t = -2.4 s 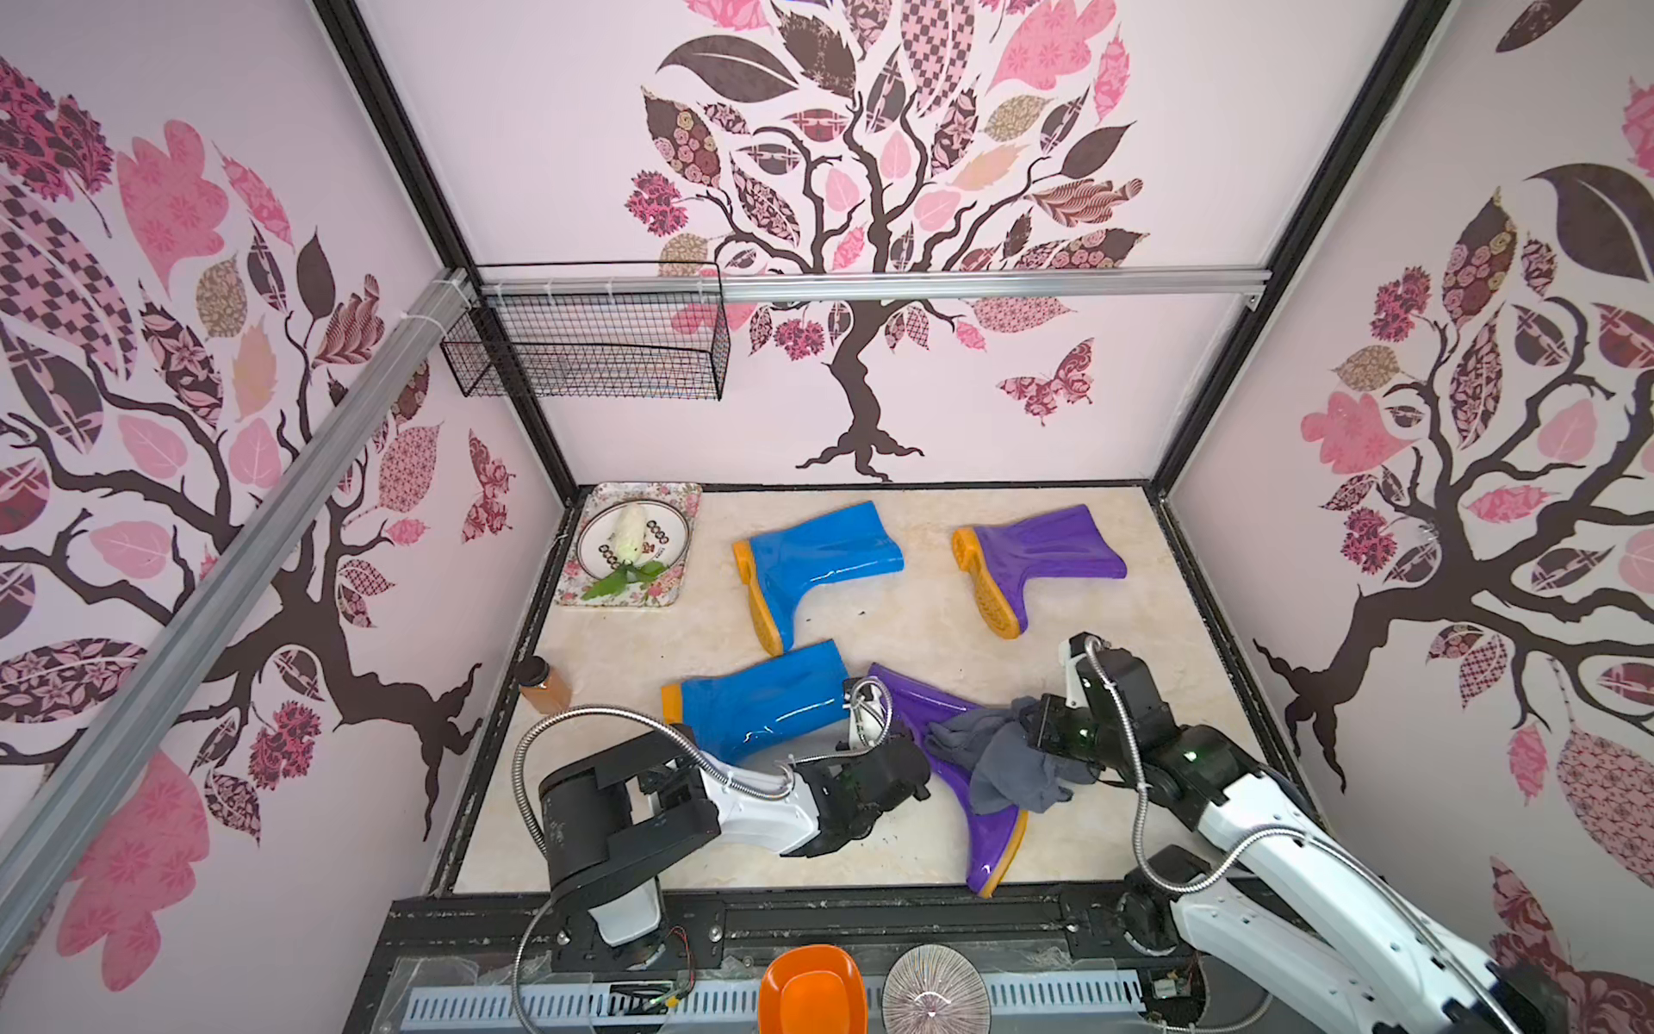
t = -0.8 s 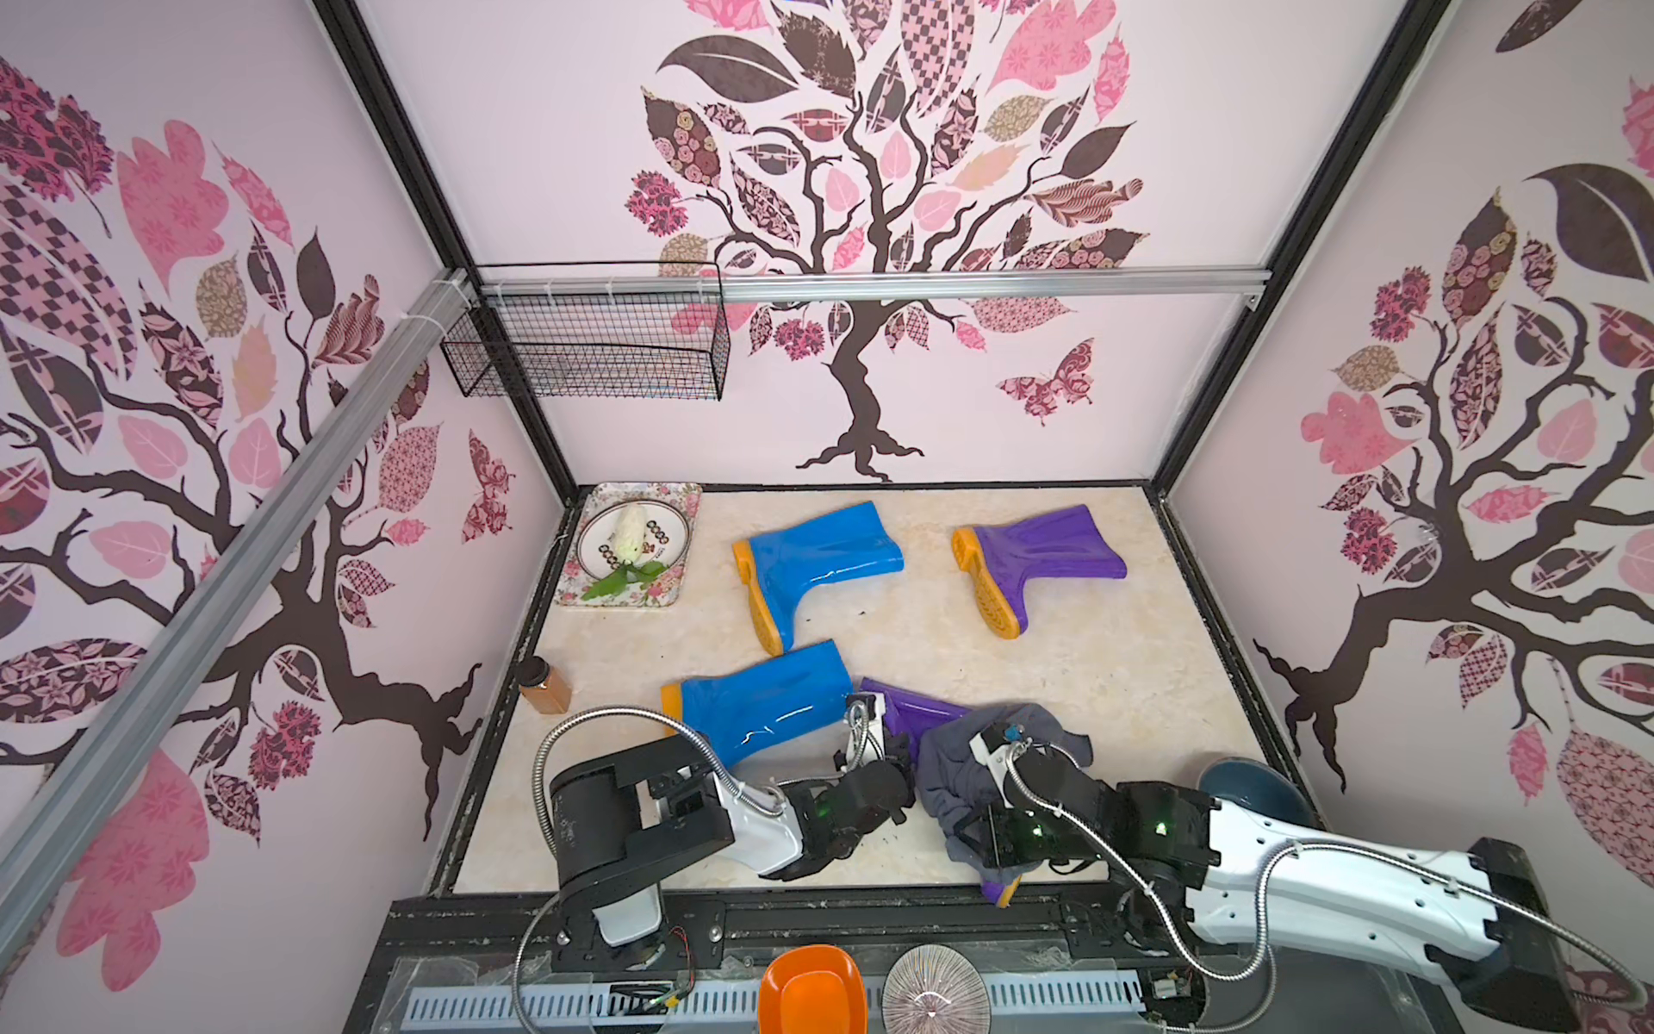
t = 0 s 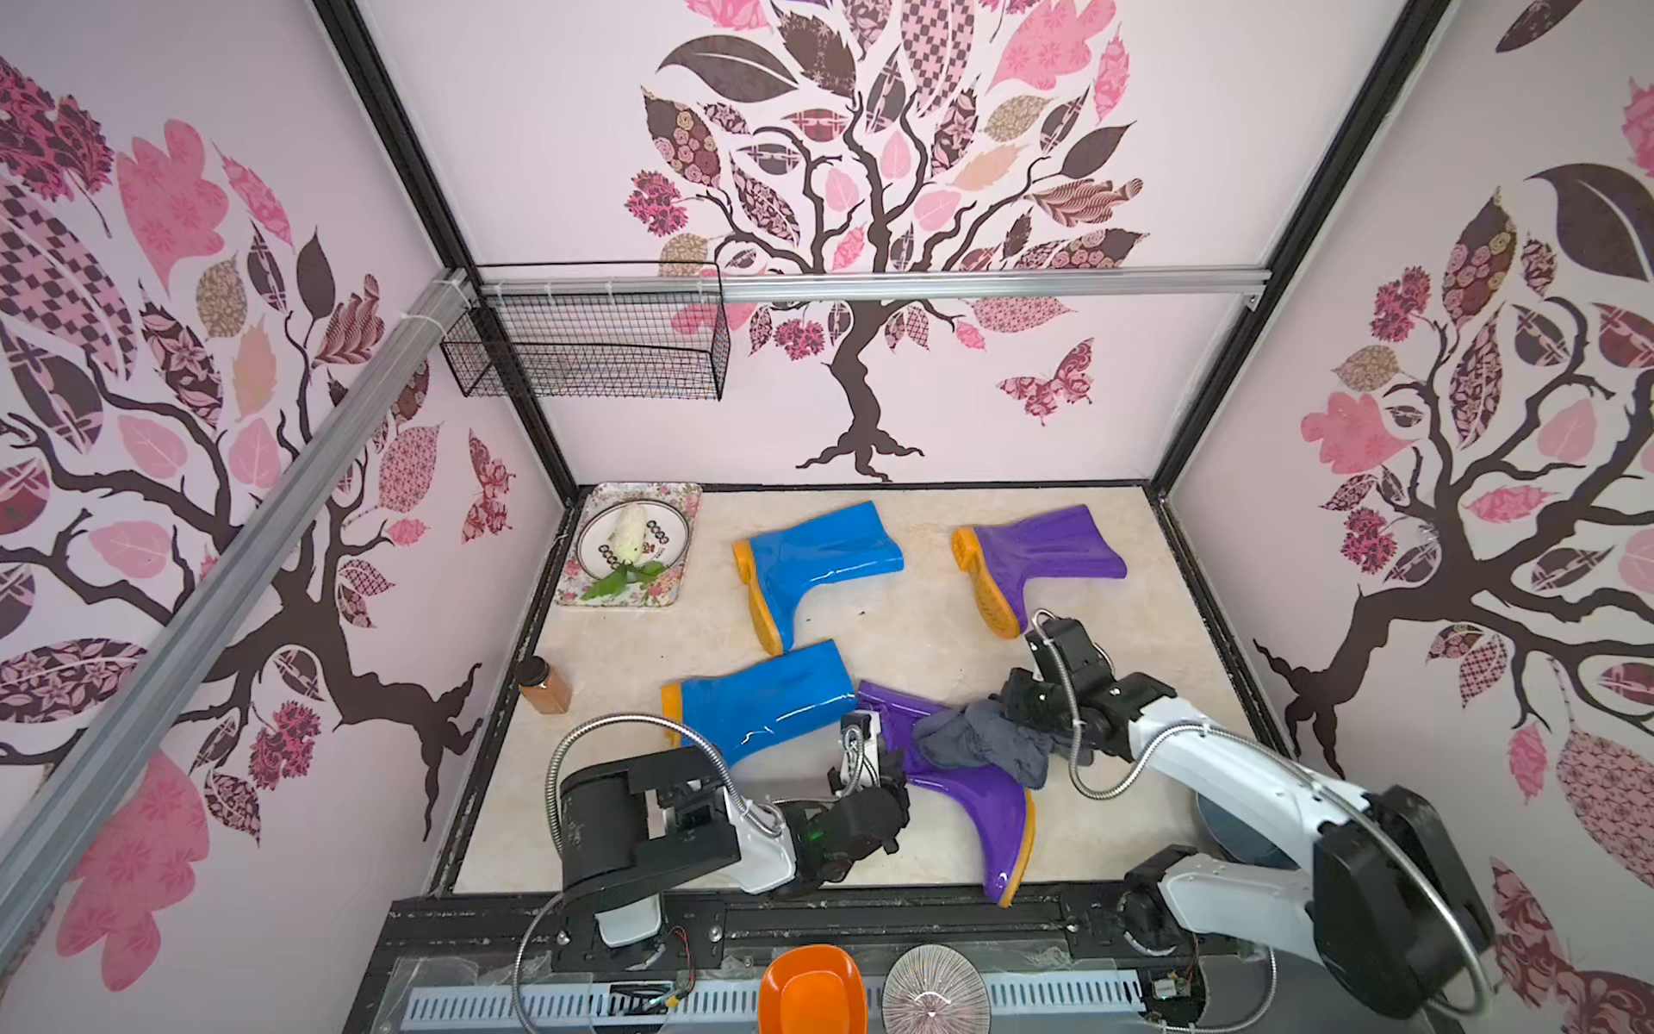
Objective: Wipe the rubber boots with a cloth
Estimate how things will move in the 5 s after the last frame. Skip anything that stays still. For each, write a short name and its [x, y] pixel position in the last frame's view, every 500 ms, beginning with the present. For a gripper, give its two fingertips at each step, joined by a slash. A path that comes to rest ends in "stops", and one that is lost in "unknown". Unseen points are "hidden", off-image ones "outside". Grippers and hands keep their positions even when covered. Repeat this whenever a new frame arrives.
grey cloth: [987, 739] [961, 749] [990, 774] [975, 760] [981, 724] [984, 721] [997, 735] [1000, 730] [988, 734] [981, 733] [975, 732]
purple rubber boot: [961, 775] [961, 780] [961, 807] [957, 800] [948, 775] [944, 760] [941, 756] [941, 758] [934, 760] stops
robot's left gripper: [897, 753]/[899, 753] [891, 757]/[893, 757] [893, 763]/[895, 764] [892, 764]/[894, 764] [883, 719]/[885, 720] [882, 710]/[884, 711] [880, 709]/[882, 709] [876, 714]/[879, 714] [867, 720]/[870, 720] stops
robot's right gripper: [1005, 700]/[1008, 701] [878, 713]/[880, 713] [947, 708]/[950, 708] [895, 703]/[897, 703] [930, 629]/[932, 630] [971, 691]/[974, 692] [1024, 702]/[1026, 703] [1020, 693]/[1022, 694] [1003, 711]/[1005, 713] [994, 693]/[1035, 707] [964, 729]/[1010, 729]

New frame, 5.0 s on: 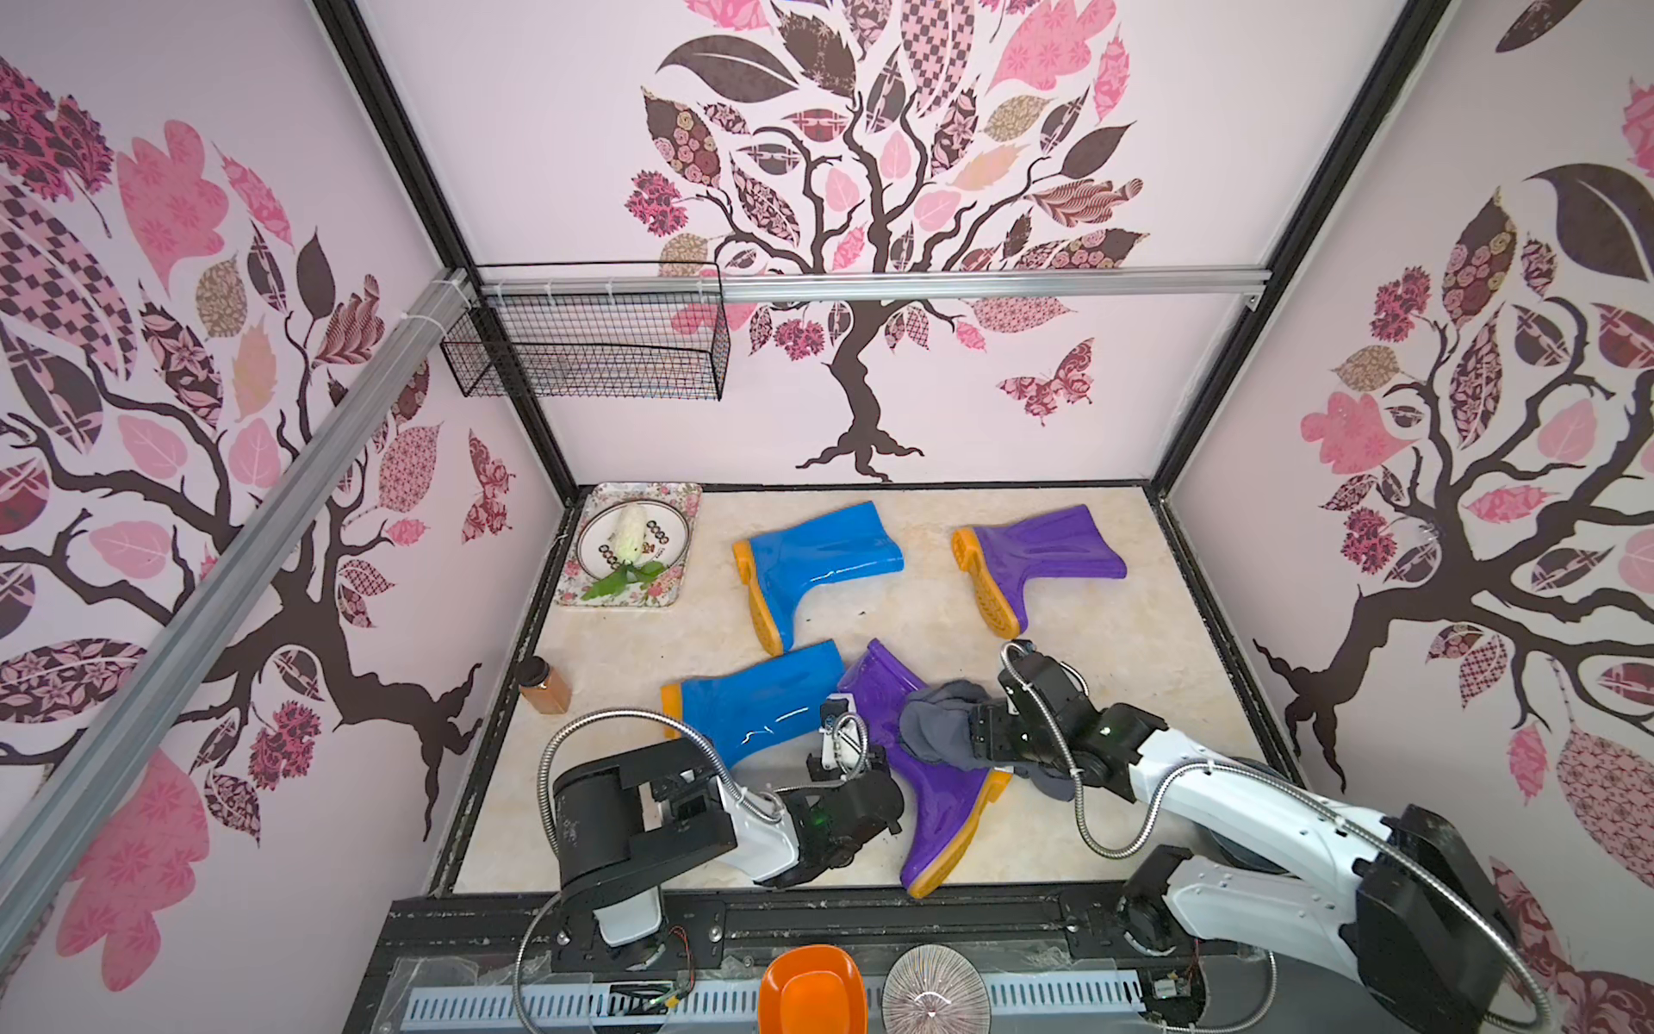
grey cloth: [974, 732] [984, 719] [990, 706] [967, 729] [934, 771] [927, 779] [922, 795] [941, 774] [961, 735] [961, 719] [961, 703]
robot's right gripper: [966, 728]/[1009, 728] [1014, 696]/[1025, 699] [983, 698]/[992, 700] [1002, 715]/[1011, 718] [912, 834]/[920, 829] [960, 757]/[968, 757] [905, 834]/[912, 830] [933, 791]/[941, 790] [991, 726]/[1000, 729] [1002, 696]/[1011, 700] [947, 680]/[955, 682]

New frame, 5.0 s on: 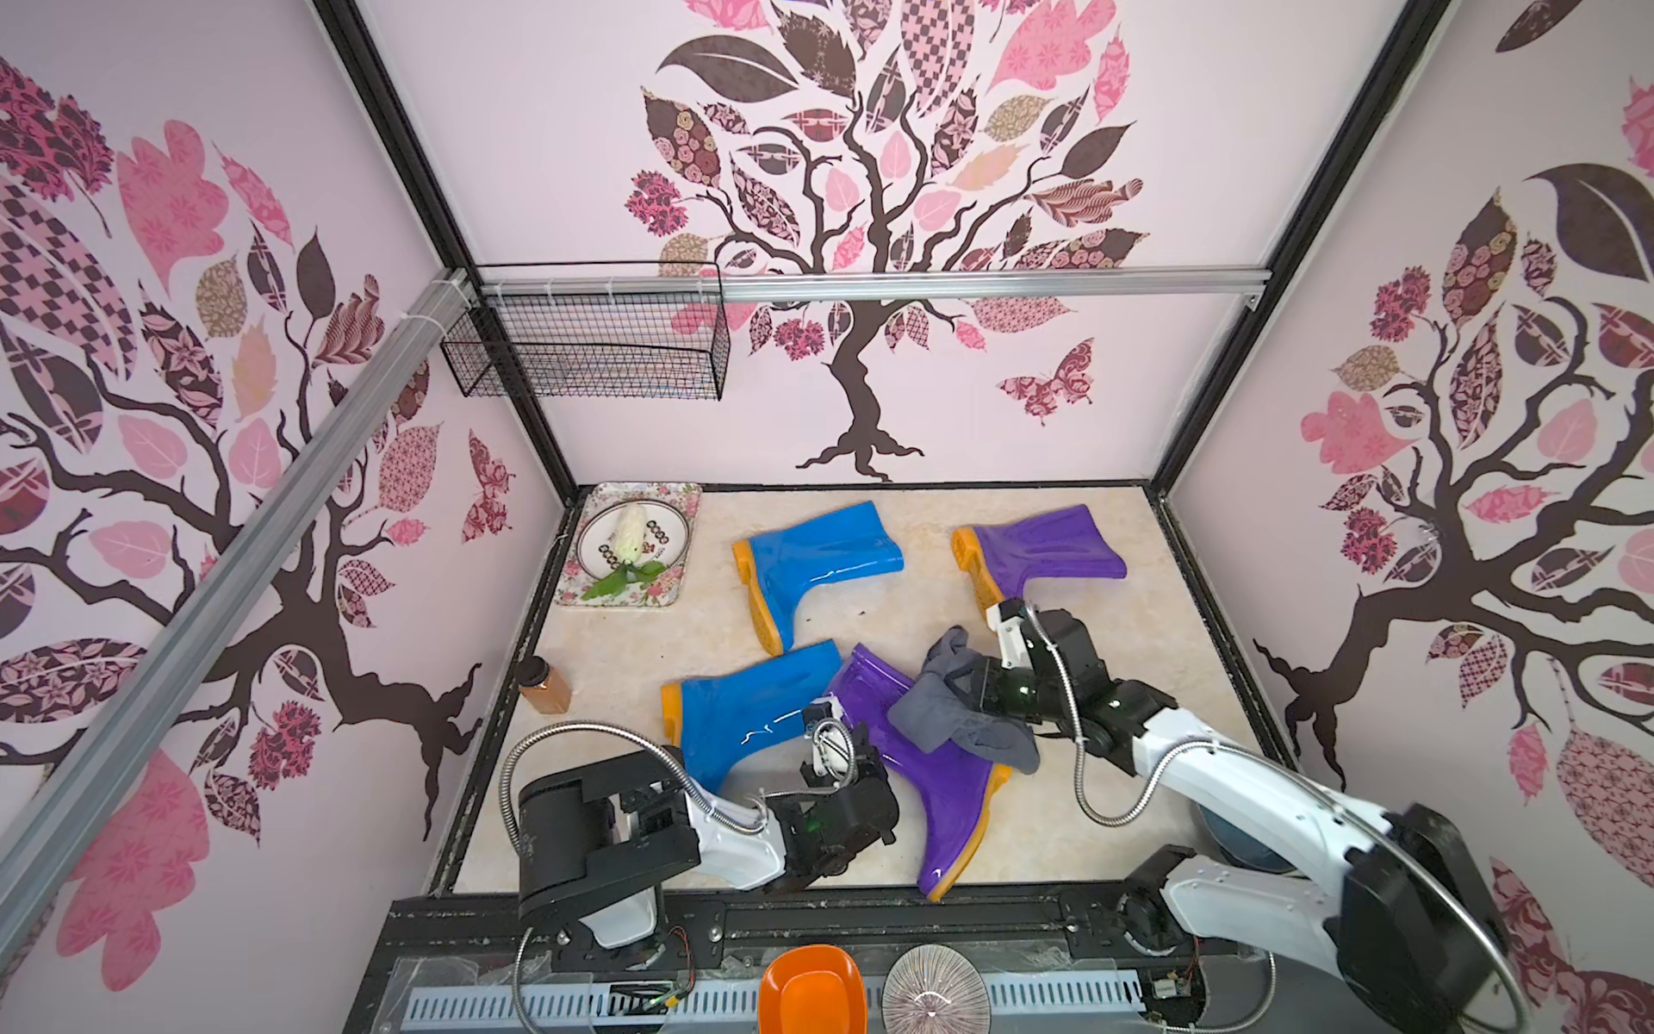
grey cloth: [961, 703] [907, 677] [945, 690] [976, 705] [975, 697] [954, 738] [943, 755] [957, 717] [947, 728] [890, 688] [948, 730]
robot's right gripper: [947, 680]/[955, 682] [839, 632]/[845, 633] [980, 687]/[988, 690] [983, 709]/[991, 711] [994, 703]/[1003, 706] [940, 788]/[949, 786] [949, 774]/[958, 774] [959, 754]/[969, 753] [974, 704]/[982, 706] [839, 665]/[846, 665] [970, 708]/[979, 709]

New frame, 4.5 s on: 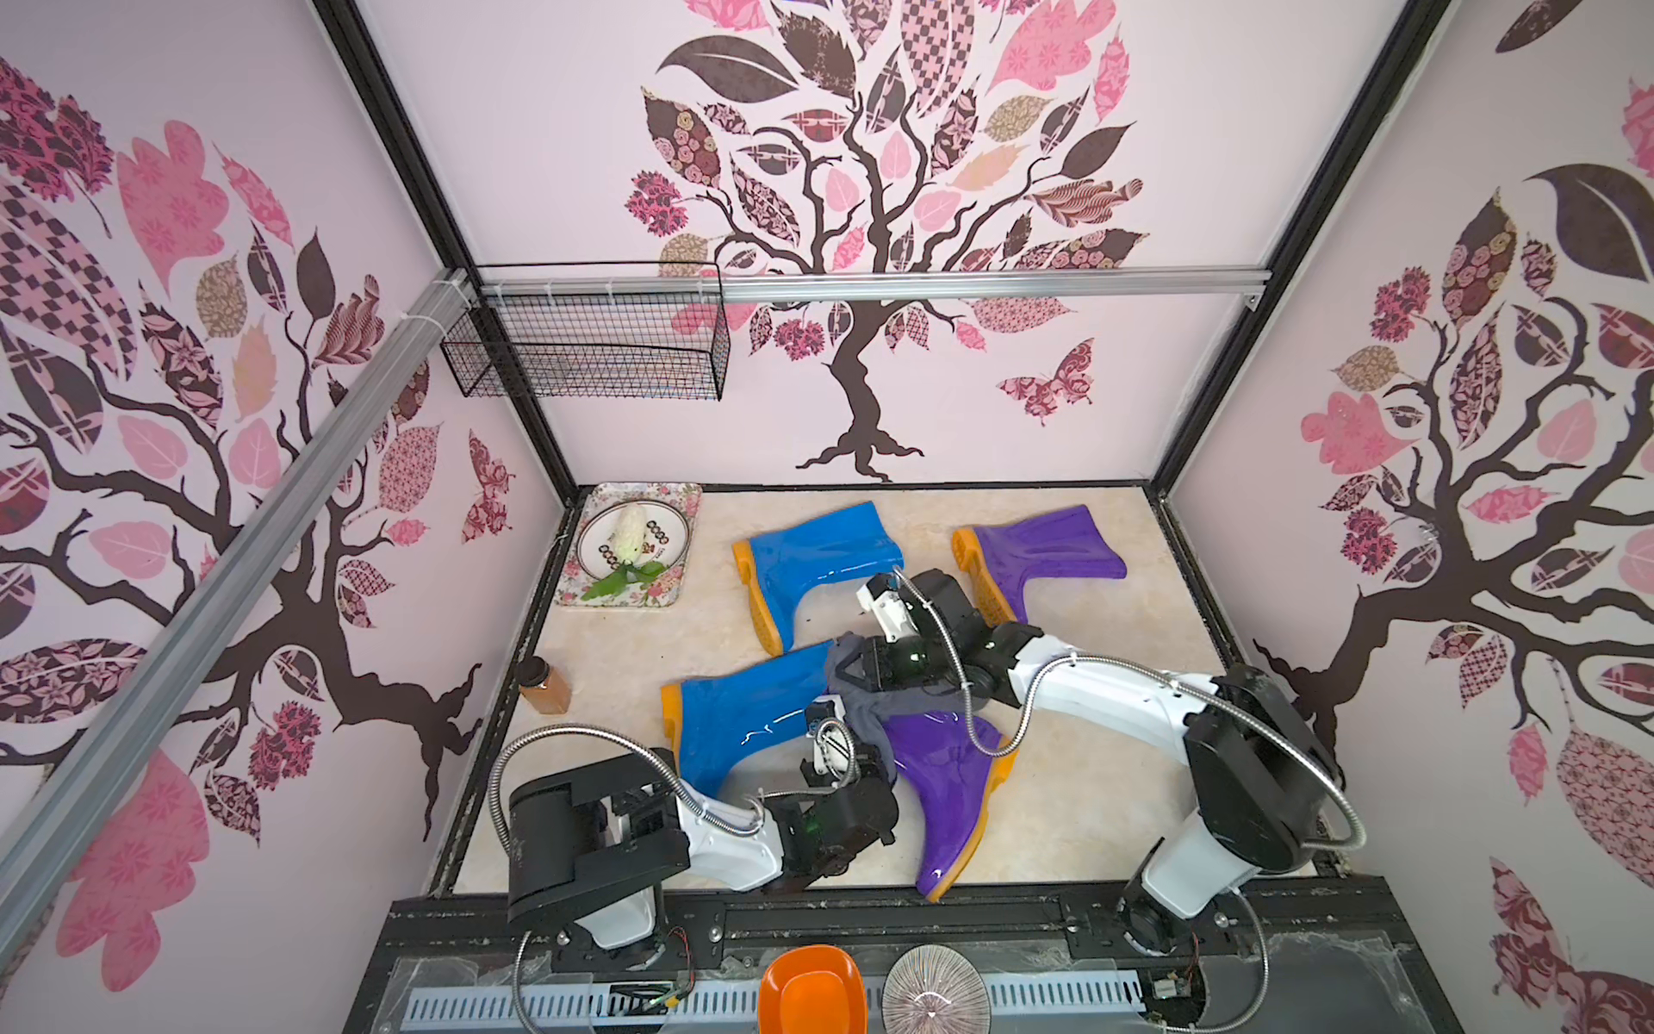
grey cloth: [886, 685] [941, 729] [1074, 685] [1218, 661] [1276, 660] [1272, 661] [1265, 664] [1253, 666] [1251, 665] [1203, 672] [1165, 684]
purple rubber boot: [933, 763] [933, 763] [945, 738] [950, 685] [943, 620] [948, 592] [953, 583] [948, 570] [946, 573] [935, 580] [926, 584]
robot's left gripper: [861, 723]/[863, 723] [862, 722]/[865, 722] [880, 702]/[883, 702] [945, 637]/[948, 638] [948, 581]/[951, 582] [953, 556]/[955, 556] [949, 535]/[952, 535] [957, 525]/[959, 526] [967, 542]/[970, 542] [936, 544]/[964, 551] [969, 554]/[1040, 579]
robot's right gripper: [840, 670]/[847, 669] [960, 706]/[968, 707] [1066, 670]/[1076, 672] [1306, 625]/[1317, 628] [1320, 630]/[1333, 633] [1332, 631]/[1345, 633] [1315, 631]/[1328, 634] [1288, 630]/[1302, 632] [1293, 628]/[1306, 630] [1260, 629]/[1274, 632] [1190, 650]/[1203, 653]

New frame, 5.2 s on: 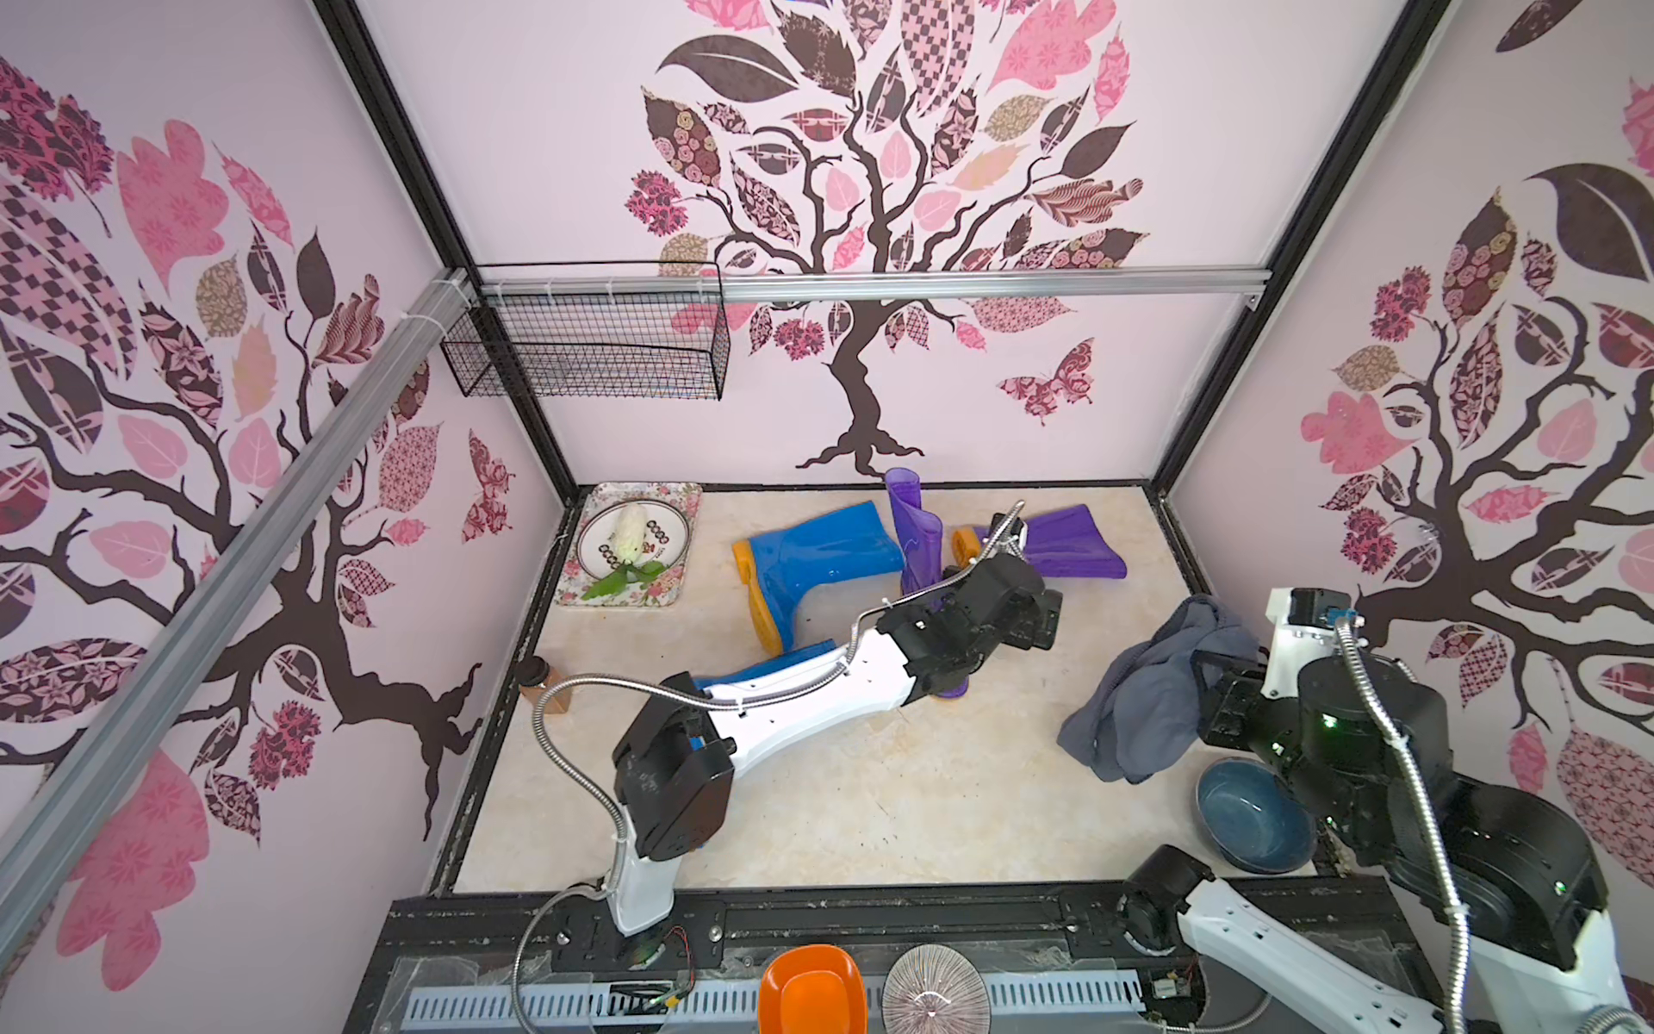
grey cloth: [1158, 690] [1171, 690] [1171, 690] [1169, 692] [1168, 693] [1192, 677] [1209, 664] [1227, 651] [1130, 687] [1098, 678] [1129, 646]
purple rubber boot: [1031, 558] [1031, 558] [1031, 558] [1031, 558] [1077, 594] [1090, 619] [1081, 635] [1072, 651] [1011, 678] [987, 693] [1023, 698]
robot's left gripper: [979, 574]/[1050, 592] [978, 603]/[1042, 612] [979, 606]/[1037, 615] [981, 614]/[1022, 622] [991, 606]/[998, 607] [998, 605]/[1006, 607] [1030, 555]/[1039, 558] [1004, 597]/[1013, 601] [922, 697]/[931, 700] [899, 719]/[908, 721] [938, 712]/[947, 715]
robot's right gripper: [1196, 654]/[1209, 657] [1212, 656]/[1226, 658] [1211, 656]/[1224, 658] [1205, 661]/[1219, 662] [1203, 661]/[1217, 663] [1230, 653]/[1244, 655] [1291, 642]/[1306, 646] [1290, 614]/[1304, 617] [1139, 644]/[1150, 645] [1122, 640]/[1133, 640] [1158, 613]/[1170, 613]

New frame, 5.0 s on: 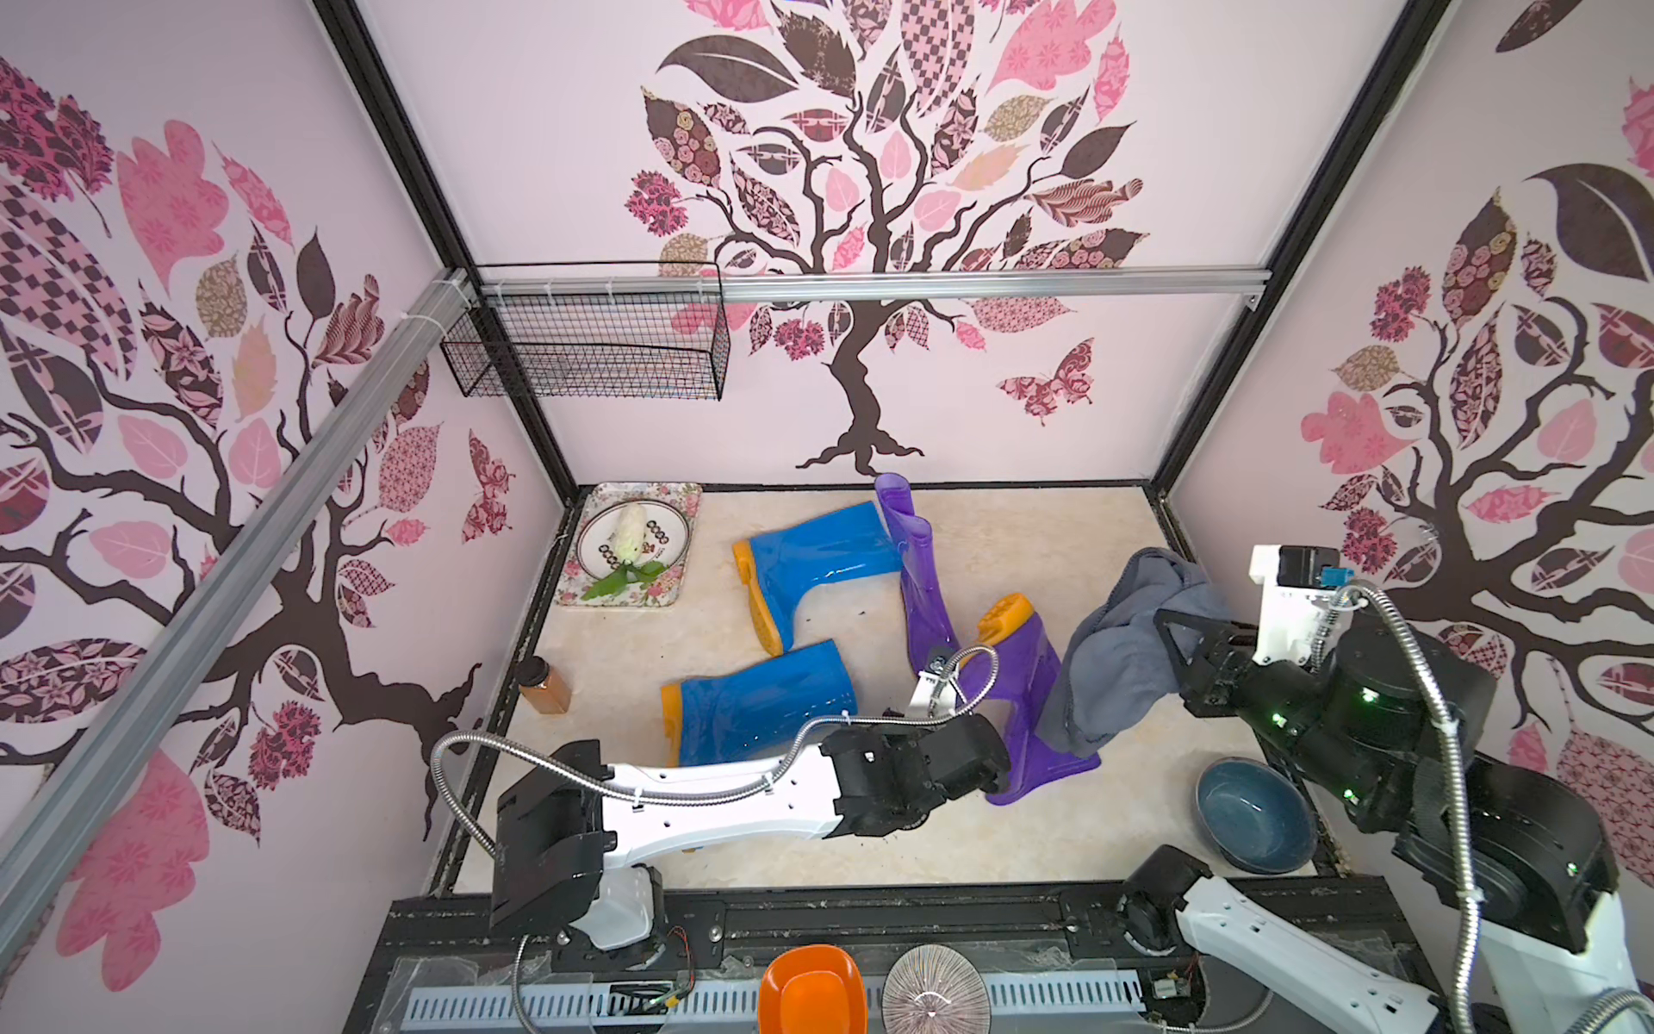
grey cloth: [1129, 646] [1173, 613] [1052, 690] [1016, 732] [1043, 697] [1004, 749] [1013, 717] [1034, 709] [1021, 725] [992, 752] [945, 779]
purple rubber boot: [1023, 698] [1070, 742] [1013, 757] [1010, 757] [1029, 780] [1018, 788] [1013, 788] [1018, 786] [1018, 788] [1014, 789] [1003, 792]
robot's left gripper: [938, 712]/[947, 715] [965, 723]/[975, 726] [899, 763]/[908, 765] [882, 774]/[890, 777] [896, 780]/[905, 785] [860, 799]/[886, 816] [856, 809]/[884, 832] [872, 801]/[877, 805] [891, 803]/[898, 808] [868, 811]/[883, 822] [861, 817]/[871, 824]
robot's right gripper: [1158, 613]/[1169, 613] [1199, 574]/[1212, 575] [1076, 660]/[1086, 660] [1035, 698]/[1045, 699] [1059, 645]/[1070, 645] [1011, 726]/[1020, 726] [1018, 689]/[1026, 688] [1053, 670]/[1063, 669] [1063, 661]/[1074, 661] [989, 735]/[997, 734] [961, 725]/[970, 725]

